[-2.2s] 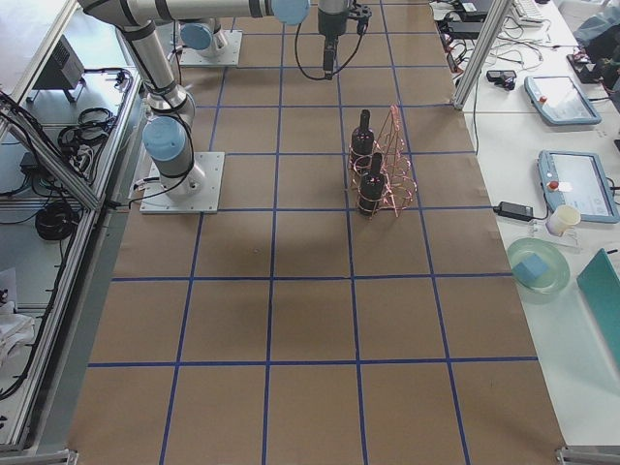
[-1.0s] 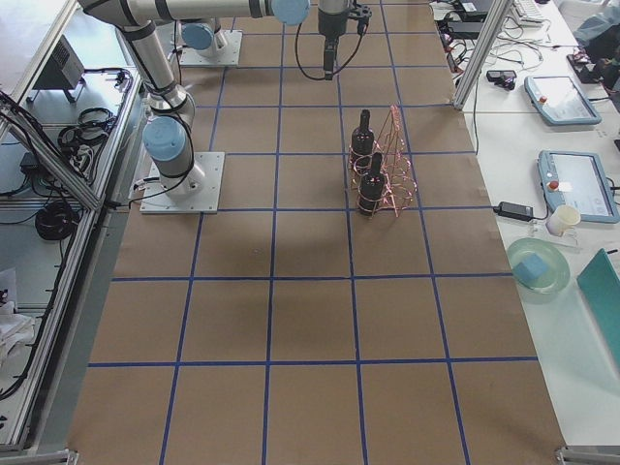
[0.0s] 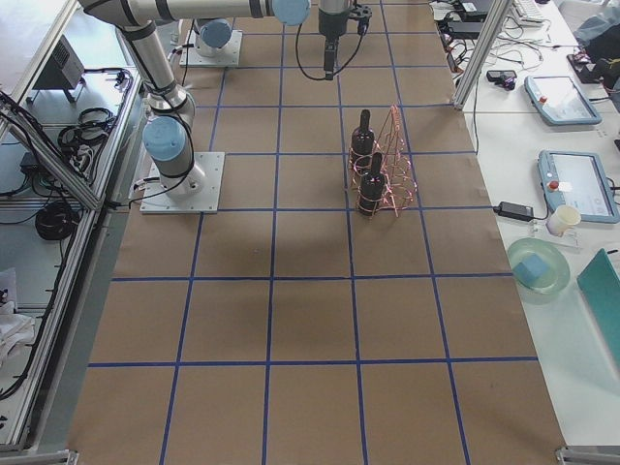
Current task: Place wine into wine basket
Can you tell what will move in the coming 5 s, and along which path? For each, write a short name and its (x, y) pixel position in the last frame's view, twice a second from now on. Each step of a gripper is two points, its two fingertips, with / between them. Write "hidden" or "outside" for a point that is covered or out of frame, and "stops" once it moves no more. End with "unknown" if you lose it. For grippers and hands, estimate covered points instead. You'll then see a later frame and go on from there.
robot's left gripper: outside outside outside outside outside outside outside outside outside outside outside/(325, 1)

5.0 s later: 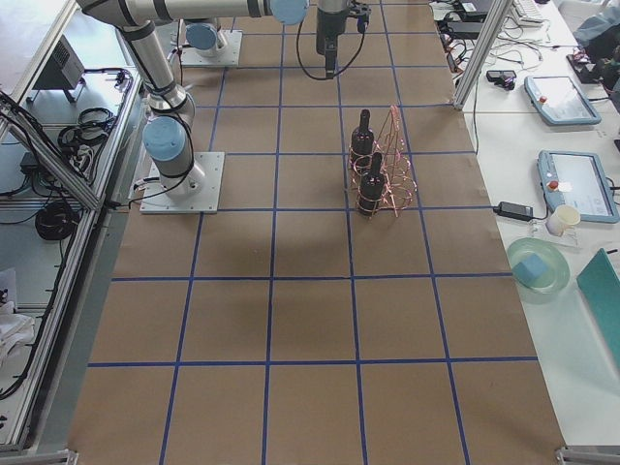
dark wine bottle: (324, 27) (315, 34) (306, 41) (301, 45) stops
robot's left gripper: outside/(325, 1) (309, 10)/(308, 13) (302, 17)/(301, 21) (301, 20)/(300, 24) (302, 21)/(301, 25) (302, 21)/(301, 25) (305, 15)/(302, 24) (309, 0)/(305, 11) outside outside outside
robot's right gripper: (330, 61)/(329, 80) (329, 61)/(329, 79) (328, 61)/(328, 80) (328, 63)/(330, 82) (328, 63)/(331, 81) (328, 63)/(331, 82) (328, 63)/(331, 82) (327, 61)/(329, 79) (324, 46)/(325, 63) (315, 31)/(314, 48) (307, 10)/(304, 26)

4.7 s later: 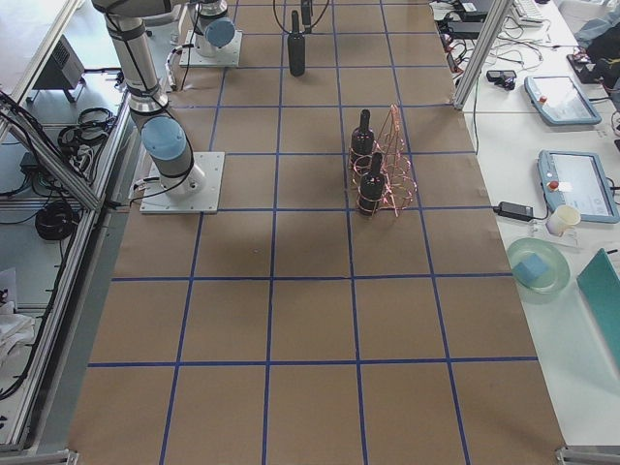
robot's right gripper: (310, 20)/(309, 36) (303, 8)/(299, 23) (296, 8)/(292, 22) (294, 14)/(290, 28) (293, 18)/(289, 31) (293, 21)/(291, 30) (294, 22)/(293, 28) (296, 19)/(294, 28) (296, 22)/(294, 28) (299, 19)/(298, 25) (307, 17)/(306, 22)

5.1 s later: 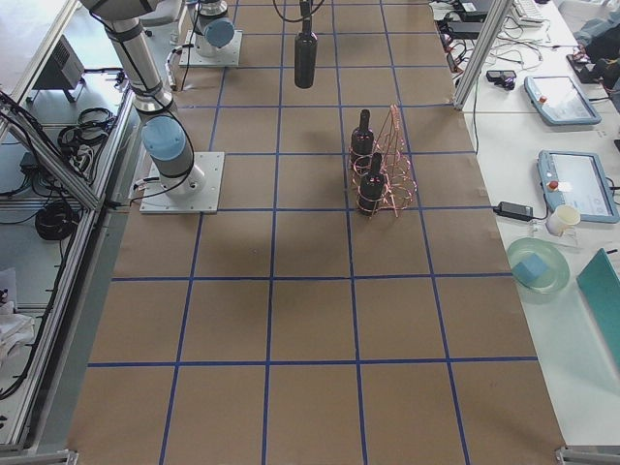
dark wine bottle: (305, 54) (321, 79) (337, 104) (352, 125) (362, 131) (373, 138) (373, 140) (373, 143) (373, 147) (372, 152) (370, 157)
robot's right gripper: (308, 22)/(307, 27) (313, 48)/(313, 55) (328, 78)/(330, 86) (355, 91)/(358, 99) (373, 95)/(376, 103) (376, 104)/(380, 112) (375, 107)/(379, 116) (376, 112)/(380, 120) (376, 117)/(380, 125) (376, 125)/(380, 133) (374, 130)/(378, 138)

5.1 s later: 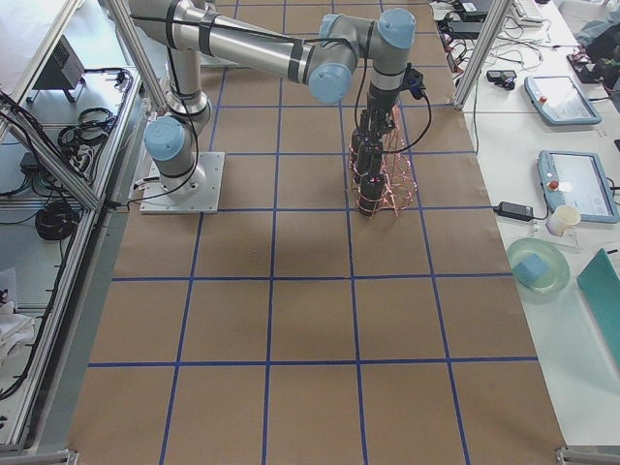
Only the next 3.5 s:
robot's right gripper: (373, 131)/(377, 139) (373, 137)/(376, 145) (375, 140)/(378, 149) (373, 122)/(380, 142) (349, 74)/(353, 95) (333, 47)/(334, 66) (327, 49)/(328, 68) (327, 50)/(329, 69)

